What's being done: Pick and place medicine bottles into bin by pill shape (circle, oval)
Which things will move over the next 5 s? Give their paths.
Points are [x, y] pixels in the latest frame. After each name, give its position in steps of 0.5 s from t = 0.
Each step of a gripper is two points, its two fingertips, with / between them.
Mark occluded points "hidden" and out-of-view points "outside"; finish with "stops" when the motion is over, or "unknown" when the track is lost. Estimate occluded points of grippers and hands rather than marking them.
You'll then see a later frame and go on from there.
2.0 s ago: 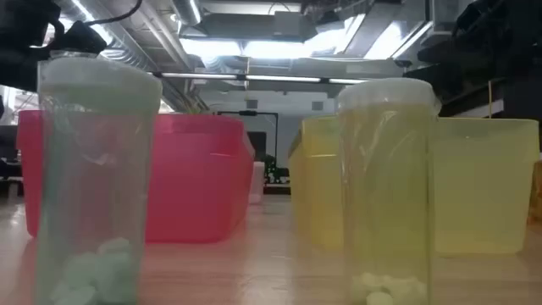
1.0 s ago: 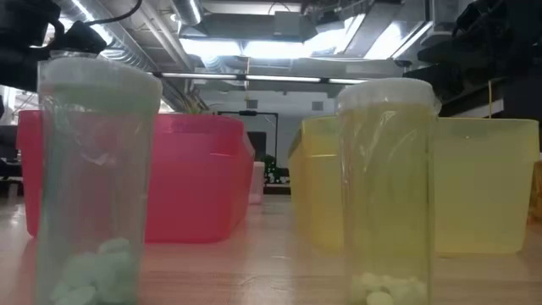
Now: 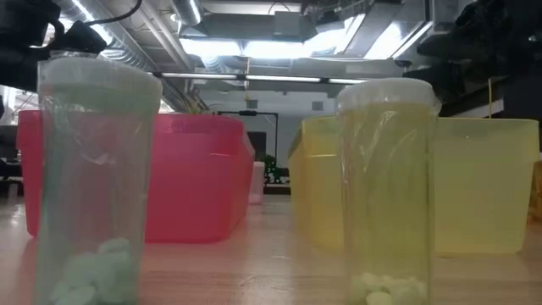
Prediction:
robot's left gripper: [152, 104]/[149, 101] [152, 104]/[149, 101] [152, 104]/[149, 101] [152, 104]/[151, 102] [155, 59]/[155, 45] [218, 20]/[222, 8] [249, 96]/[254, 93] [228, 161]/[229, 161] [234, 159]/[238, 158] [242, 179]/[246, 182] [253, 175]/[257, 179]
robot's right gripper: [415, 50]/[401, 76] [404, 56]/[400, 86] [406, 57]/[400, 83] [406, 62]/[400, 87] [408, 67]/[402, 93] [403, 73]/[402, 96] [404, 75]/[402, 99] [404, 76]/[402, 99] [404, 76]/[402, 99] [404, 78]/[403, 100] [404, 80]/[403, 102]

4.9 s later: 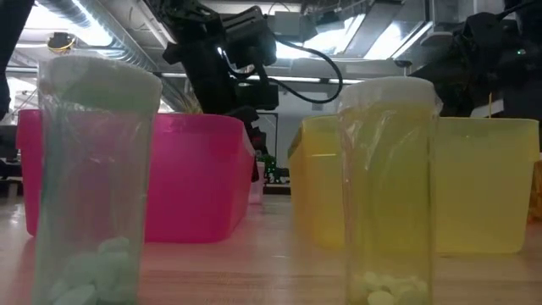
pink pill bottle: [254, 183] [255, 182] [259, 162] [223, 87] hidden hidden hidden hidden hidden hidden hidden
robot's left gripper: [251, 176]/[255, 180] [253, 175]/[257, 178] [261, 152]/[263, 152] [228, 86]/[226, 80] [219, 152]/[216, 150] [218, 172]/[215, 173] [222, 168]/[219, 170] [232, 123]/[230, 119] [282, 102]/[290, 99] [307, 99]/[314, 96] [309, 140]/[317, 140]

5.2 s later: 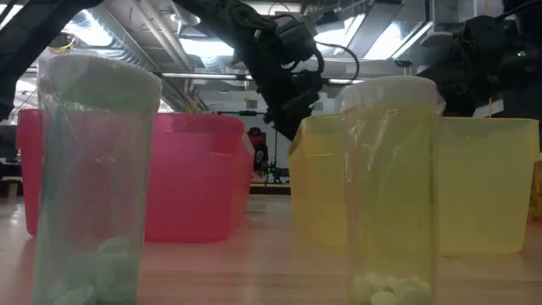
robot's left gripper: [302, 148]/[308, 148] [299, 178]/[303, 181] [310, 169]/[315, 171] [314, 167]/[319, 169] [314, 168]/[319, 170] [313, 177]/[318, 180] [317, 171]/[322, 174] [307, 153]/[310, 154] [249, 75]/[248, 72] [205, 101]/[202, 97] [181, 150]/[178, 149]

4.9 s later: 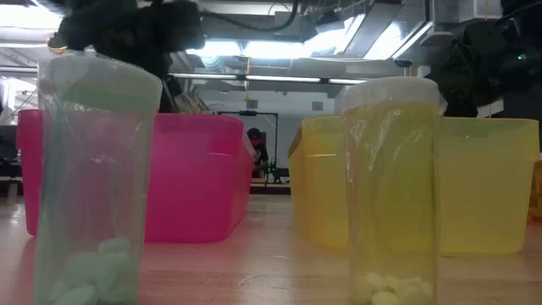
robot's left gripper: [185, 142]/[181, 139] [181, 156]/[178, 156] [182, 156]/[177, 155] [205, 127]/[200, 123] [248, 75]/[250, 72] [259, 77]/[261, 70] outside outside outside [37, 152]/outside [83, 163]/outside
robot's right gripper: [406, 90]/[406, 111] [406, 91]/[406, 112] [406, 91]/[406, 112] [406, 91]/[406, 112] [409, 93]/[406, 113] [413, 107]/[411, 123] [414, 108]/[411, 123] [418, 108]/[412, 124] stops

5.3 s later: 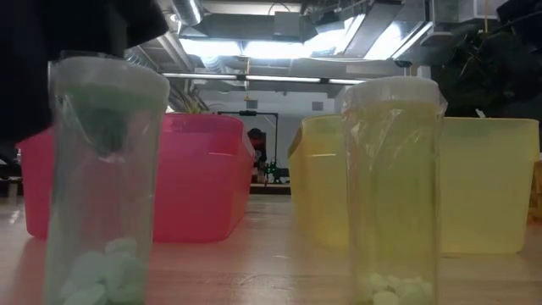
green pill bottle: [104, 187] [104, 187] [122, 190] [143, 48] hidden hidden hidden hidden hidden hidden hidden
robot's left gripper: [119, 153]/[41, 141] [155, 142]/[96, 121] [169, 138]/[141, 126] outside [202, 99]/[195, 98] [210, 143]/[204, 144] [210, 156]/[204, 155] [217, 154]/[210, 150] [226, 126]/[219, 118] [292, 8]/outside outside
robot's right gripper: [420, 106]/[412, 124] [420, 107]/[413, 124] [420, 107]/[413, 124] [420, 106]/[413, 125] [420, 106]/[413, 125] [421, 109]/[414, 127] [421, 111]/[414, 129] [422, 112]/[415, 129] [422, 112]/[415, 130] [424, 112]/[416, 130] [427, 116]/[418, 134]

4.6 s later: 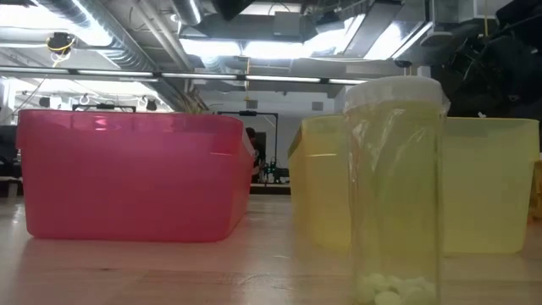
yellow pill bottle with white cap: [395, 197] [395, 197] [395, 197] [395, 197] [390, 190] [327, 134] [126, 8] [135, 134] hidden hidden hidden
robot's left gripper: outside [333, 18]/outside [305, 110]/[302, 61] [388, 179]/[442, 180] [407, 167]/[467, 163] [360, 42]/[375, 12] outside [153, 113]/[145, 109] [172, 146]/[166, 144] [169, 149]/[161, 146] [170, 150]/[159, 146]
robot's right gripper: [424, 112]/[416, 130] [427, 116]/[418, 134] [431, 117]/[420, 135] [432, 119]/[420, 136] [432, 120]/[421, 136] stops

